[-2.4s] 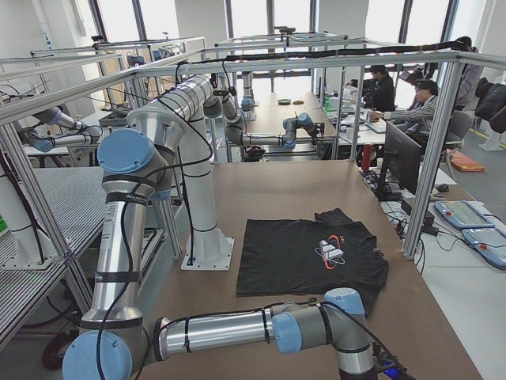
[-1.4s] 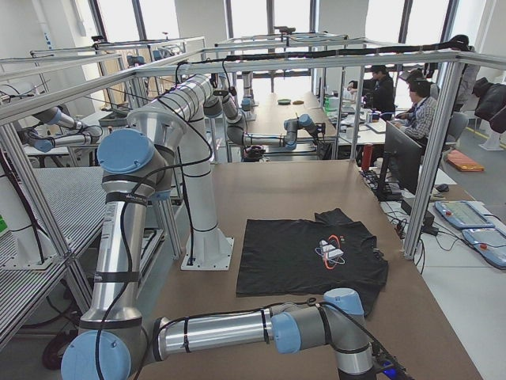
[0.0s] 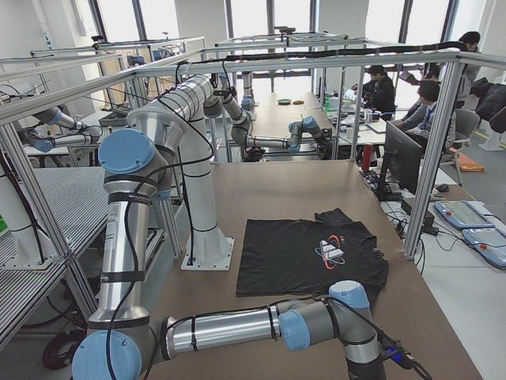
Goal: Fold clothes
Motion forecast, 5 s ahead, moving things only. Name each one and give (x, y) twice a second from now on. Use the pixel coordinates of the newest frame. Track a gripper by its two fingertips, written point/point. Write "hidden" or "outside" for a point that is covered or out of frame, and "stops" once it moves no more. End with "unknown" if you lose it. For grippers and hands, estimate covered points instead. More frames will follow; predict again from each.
left gripper: (325, 164)/(327, 163) (331, 173)/(333, 172) (338, 182)/(339, 181) (343, 189)/(344, 187) (346, 192)/(347, 191) (348, 195)/(350, 193) stops
right gripper: outside outside outside (379, 340)/(380, 333) (372, 327)/(372, 320) (367, 318)/(367, 312) (368, 320)/(368, 314) (369, 322)/(368, 316) (367, 323)/(367, 317) (367, 323)/(367, 318) (368, 322)/(369, 321)

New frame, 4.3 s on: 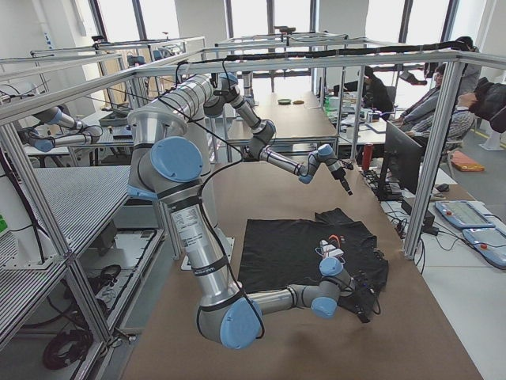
right gripper: (366, 323)/(366, 317) (367, 322)/(368, 320) (366, 318)/(368, 317) (364, 309)/(366, 308) (360, 292)/(362, 290) (357, 275)/(358, 273) (354, 258)/(355, 256) (357, 258)/(359, 256) (361, 258)/(363, 256) (377, 263)/(378, 259) (377, 271)/(378, 266)

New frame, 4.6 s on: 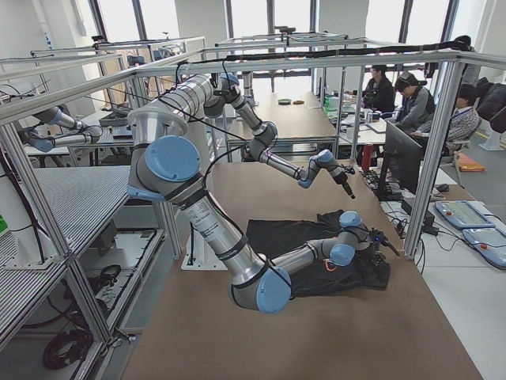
right gripper: (382, 264)/(383, 260) (375, 274)/(376, 269) (369, 283)/(369, 278) (363, 291)/(363, 285) (361, 285)/(362, 280) (360, 280)/(361, 276) (356, 276)/(357, 272) (346, 273)/(348, 269) (337, 271)/(338, 267) (329, 271)/(330, 267) (323, 274)/(324, 271)

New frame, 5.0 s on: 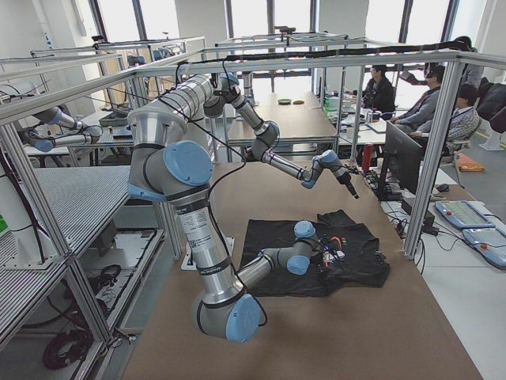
right gripper: (323, 274)/(324, 271) (336, 277)/(337, 273) (350, 280)/(351, 276) (362, 283)/(363, 278) (368, 286)/(369, 282) (373, 289)/(374, 286) (378, 289)/(379, 287) (382, 286)/(384, 284) (386, 284)/(388, 281) (388, 280)/(389, 277) (390, 277)/(390, 273)

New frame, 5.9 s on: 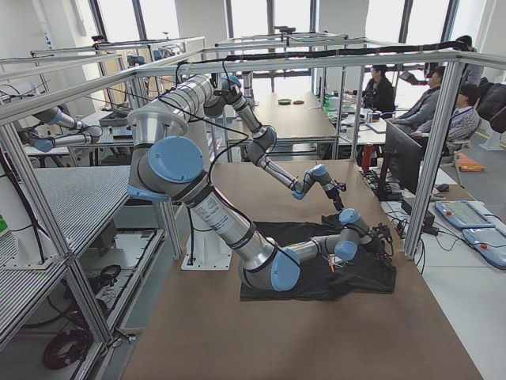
left gripper: (341, 213)/(343, 211) (342, 214)/(344, 211) (342, 213)/(344, 212) (343, 213)/(345, 212) (344, 213)/(345, 212) (346, 213)/(347, 213) (347, 216)/(349, 215) (348, 224)/(350, 223) (351, 229)/(353, 228) (355, 231)/(356, 231) (358, 232)/(359, 231)

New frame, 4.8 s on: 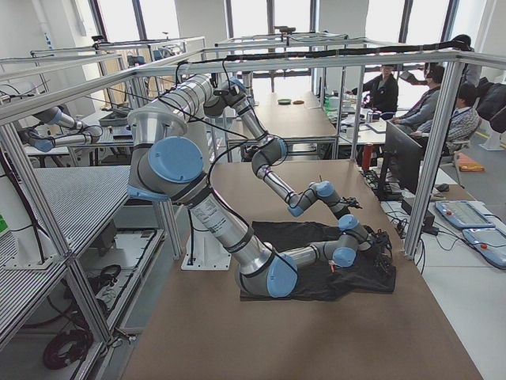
left gripper: (357, 233)/(358, 232) (359, 230)/(360, 230) (361, 228)/(362, 227) stops

